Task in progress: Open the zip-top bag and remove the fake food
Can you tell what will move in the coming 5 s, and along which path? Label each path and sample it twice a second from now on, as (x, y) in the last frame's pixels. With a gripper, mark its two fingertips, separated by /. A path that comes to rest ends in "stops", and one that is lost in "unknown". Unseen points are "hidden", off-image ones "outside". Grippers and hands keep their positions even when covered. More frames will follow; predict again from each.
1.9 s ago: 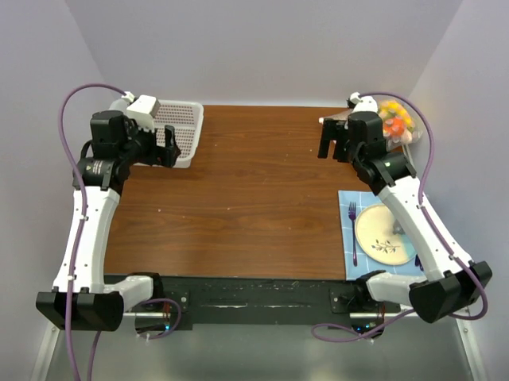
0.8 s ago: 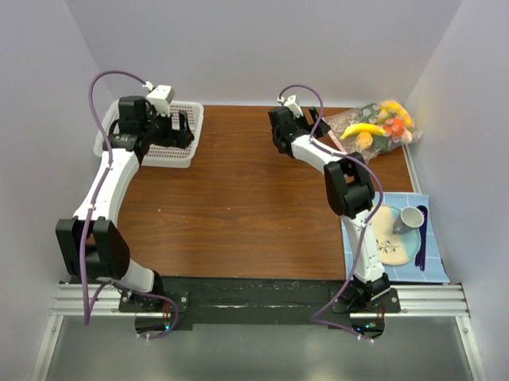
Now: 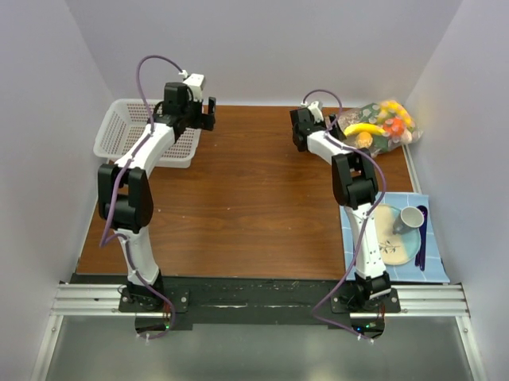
clear zip-top bag of fake food: (375, 129) (375, 129) (377, 129) (378, 129) (368, 138) (356, 142) (344, 145) (338, 146) (334, 148) (326, 152) (324, 157)
white perforated plastic basket: (149, 133) (149, 133) (149, 133) (151, 132) (174, 146) (192, 167) (210, 188) (220, 199) (225, 198) (248, 194) (262, 193)
yellow toy banana: (363, 129) (363, 129) (365, 129) (363, 130) (359, 136) hidden hidden hidden (330, 152) (327, 156) (327, 160)
small toy orange: (364, 140) (364, 140) (366, 140) (363, 141) hidden hidden hidden hidden (324, 154) (321, 160) (321, 165)
green toy cucumber: hidden hidden hidden hidden hidden hidden hidden hidden (332, 171) (326, 174) (323, 181)
robot's left gripper: (190, 116)/(214, 121) (186, 107)/(210, 113) (186, 114)/(210, 121) (200, 133)/(205, 135) (217, 169)/(221, 172) (238, 223)/(240, 233) (235, 188)/(244, 216) (119, 156)/(144, 166) (148, 174)/(164, 192) (188, 176)/(201, 195) (199, 167)/(213, 188)
robot's right gripper: (326, 142)/(345, 137) (326, 144)/(343, 138) (341, 144)/(351, 142) (344, 148)/(344, 148) (333, 142)/(334, 142) (330, 144)/(331, 144) (334, 140)/(334, 140) (330, 135)/(330, 135) (329, 135)/(330, 135) (327, 141)/(327, 141) (330, 148)/(330, 148)

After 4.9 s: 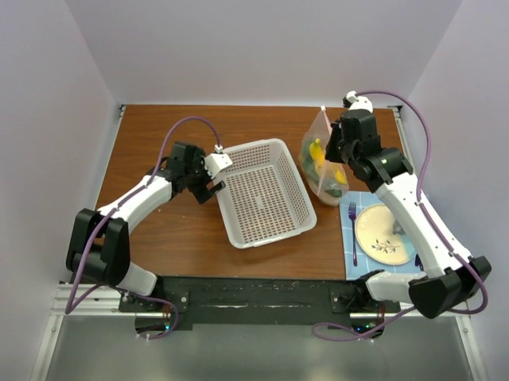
clear zip-top bag of fake food: (324, 159) (326, 147) (328, 135) (295, 147) (235, 186) (187, 219) (195, 215) (203, 211) (204, 214) (204, 209) (204, 204)
white perforated plastic basket: (262, 193) (266, 192) (271, 191) stops
yellow toy banana: (326, 161) (332, 149) (338, 137) (306, 146) (250, 185) (204, 217) (211, 212) (217, 208) (216, 210) (215, 204) (213, 198)
small toy orange: (321, 167) (324, 149) (328, 131) (293, 137) (233, 179) (184, 215) (192, 211) (200, 208) (199, 210) (199, 204) (201, 200)
green toy cucumber: (323, 183) (322, 169) (320, 154) (285, 162) (232, 201) (188, 234) (197, 230) (206, 227) (208, 229) (206, 224) (204, 219)
robot's left gripper: (199, 172)/(212, 193) (209, 154)/(224, 175) (167, 110)/(193, 126) (97, 98)/(142, 109) (101, 121)/(143, 132) (130, 153)/(161, 171) (136, 130)/(163, 150) (143, 162)/(154, 172) (161, 163)/(170, 179) (170, 163)/(177, 179) (183, 170)/(183, 170)
robot's right gripper: (329, 147)/(329, 147) (333, 153)/(334, 153) (355, 102)/(355, 102) (252, 91)/(252, 91) (165, 166)/(166, 165) (187, 202)/(187, 202) (198, 196)/(199, 196) (208, 194)/(208, 194) (199, 196)/(199, 195) (200, 189)/(200, 188) (202, 188)/(202, 187)

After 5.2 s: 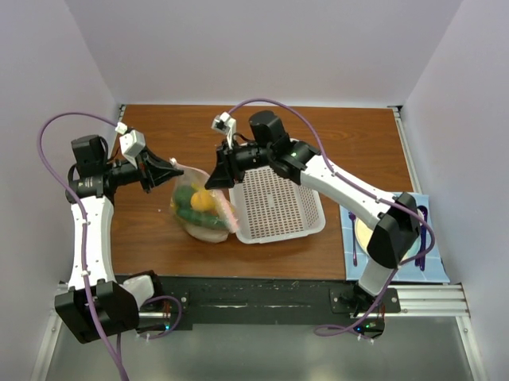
clear zip-top bag of fake food: (204, 204) (201, 202) (204, 211) (204, 211) (204, 211) (204, 212) (204, 212) (204, 209) (200, 194) (181, 177) (163, 159)
yellow toy banana: (212, 198) (209, 199) (213, 208) (213, 208) (213, 207) (212, 205) (212, 205) (213, 203) (211, 187) (193, 175) (176, 163)
small toy orange: (201, 201) (198, 197) (200, 207) (200, 208) (200, 208) (200, 208) (200, 208) (201, 205) (196, 189) (178, 174) (162, 158)
green toy cucumber: (203, 219) (197, 216) (202, 226) (201, 226) (202, 226) (202, 226) (203, 226) (204, 223) (204, 206) (184, 192) (166, 176)
robot's left gripper: (183, 170)/(183, 170) (183, 172)/(183, 172) (184, 177)/(184, 177) (184, 181)/(184, 181) (184, 181)/(184, 182) (183, 179)/(185, 185) (182, 170)/(186, 182) (184, 169)/(184, 169) (178, 160)/(178, 160) (151, 144)/(151, 144) (134, 120)/(134, 120)
robot's right gripper: (206, 186)/(209, 181) (195, 150)/(204, 132) (175, 175)/(179, 162) (172, 173)/(175, 166) (173, 178)/(177, 170) (175, 176)/(176, 174) (176, 175)/(177, 174) (179, 171)/(180, 170) (190, 166)/(191, 164) (211, 192)/(211, 190) (204, 178)/(205, 176)

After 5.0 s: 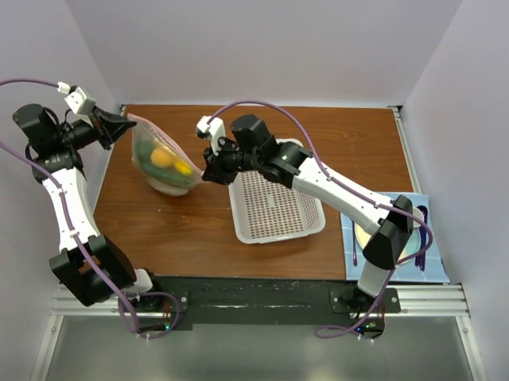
clear zip-top bag of fake food: (163, 159) (165, 178) (167, 191) (164, 193) (162, 195) (169, 201) (164, 207) (158, 226) (157, 237) (159, 242) (165, 241)
yellow toy banana: (176, 163) (169, 168) (171, 174) (171, 175) (171, 176) (174, 184) (175, 197) (172, 231) (174, 242) (174, 245) (179, 245)
small toy orange: (161, 158) (159, 175) (163, 185) (162, 185) (161, 186) (167, 189) hidden (171, 251) (172, 252) (175, 257) (177, 257)
green toy cucumber: (166, 176) (167, 191) (167, 201) (166, 205) (165, 209) (173, 211) hidden (180, 229) (182, 229) (185, 232) (187, 230)
robot's left gripper: (134, 120)/(134, 120) (138, 150)/(138, 150) (155, 185)/(155, 185) (158, 189)/(158, 189) (165, 196)/(165, 196) (170, 199)/(170, 199) (145, 167)/(163, 189) (132, 174)/(147, 187) (137, 205)/(152, 217) (143, 209)/(152, 217) (146, 209)/(146, 209)
robot's right gripper: (204, 178)/(205, 176) (224, 213)/(232, 201) (209, 187)/(209, 187) (190, 199)/(190, 199) (187, 190)/(187, 190) (191, 191)/(191, 191) (176, 217)/(189, 204) (196, 256)/(208, 243) (203, 252)/(214, 242) (196, 259)/(206, 248) (200, 275)/(209, 265)

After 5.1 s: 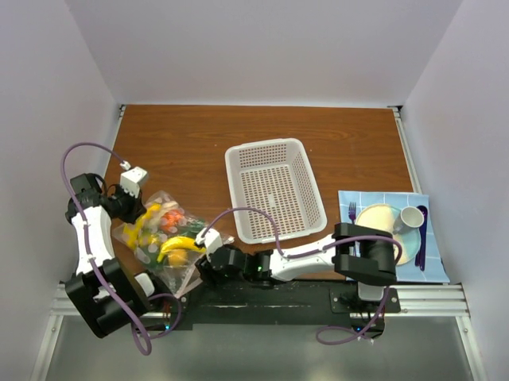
clear zip-top bag of fake food: (165, 240) (165, 240) (163, 236) (162, 227) (165, 225) (164, 225) (161, 222) (167, 229) stops
white perforated plastic basket: (274, 190) (274, 190) (274, 190) (274, 190) (274, 190) (274, 190) (274, 190) (274, 190) (267, 193) (266, 196) (285, 197)
yellow toy banana: (180, 245) (179, 248) (177, 248) (184, 234) (191, 235) (220, 220) (255, 190) (256, 208) (247, 214) (245, 212) (262, 213)
small toy orange: (177, 257) (176, 262) (179, 260) (188, 247) hidden (182, 237) (180, 232) (192, 231) (193, 231) (191, 230) (188, 231)
green toy cucumber: (188, 230) (189, 235) (192, 233) hidden (183, 225) (186, 222) (181, 218) stops
robot's left gripper: (146, 209)/(146, 209) (150, 211)/(151, 211) (152, 210)/(152, 210) (136, 201)/(136, 201) (132, 199)/(132, 199) (124, 202)/(124, 202) (121, 184)/(121, 184) (123, 214)/(123, 214) (123, 219)/(123, 219) (123, 214)/(123, 214) (122, 210)/(122, 210)
robot's right gripper: (201, 277)/(211, 265) (191, 257)/(206, 240) (194, 259)/(206, 245) (208, 248)/(213, 243) (213, 252)/(218, 247) (249, 230)/(254, 225) (291, 183)/(303, 179) (262, 189)/(289, 177) (224, 242)/(237, 228) (205, 240)/(216, 228) (248, 245)/(260, 232)

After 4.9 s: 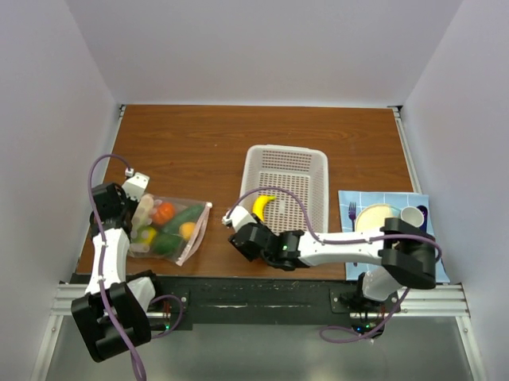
clear zip-top bag of fake food: (167, 228) (167, 228) (165, 226) (161, 225) (153, 222) (153, 222) (162, 222) (165, 224) (165, 228) stops
small toy orange: (188, 231) (188, 231) (186, 230) (182, 229) hidden hidden (213, 230) (265, 181) hidden (309, 208) (303, 207)
green toy cucumber: (184, 218) (184, 218) (179, 219) (173, 221) (168, 220) (169, 219) (179, 217) (183, 219) (189, 243) stops
robot's left gripper: (122, 210)/(122, 210) (123, 210)/(123, 210) (121, 208)/(121, 208) (122, 206)/(122, 206) (126, 202)/(126, 202) (128, 201)/(128, 201) (124, 199)/(124, 199) (106, 212)/(128, 220) (119, 220)/(127, 223) (126, 224)/(134, 227) (124, 225)/(132, 228)
robot's right gripper: (244, 244)/(255, 232) (221, 222)/(245, 201) (209, 247)/(224, 227) (189, 245)/(205, 226) (174, 238)/(192, 218) (177, 240)/(188, 228) (204, 240)/(216, 228) (252, 188)/(270, 182) (270, 201)/(298, 191) (211, 256)/(232, 233) (198, 262)/(215, 240)

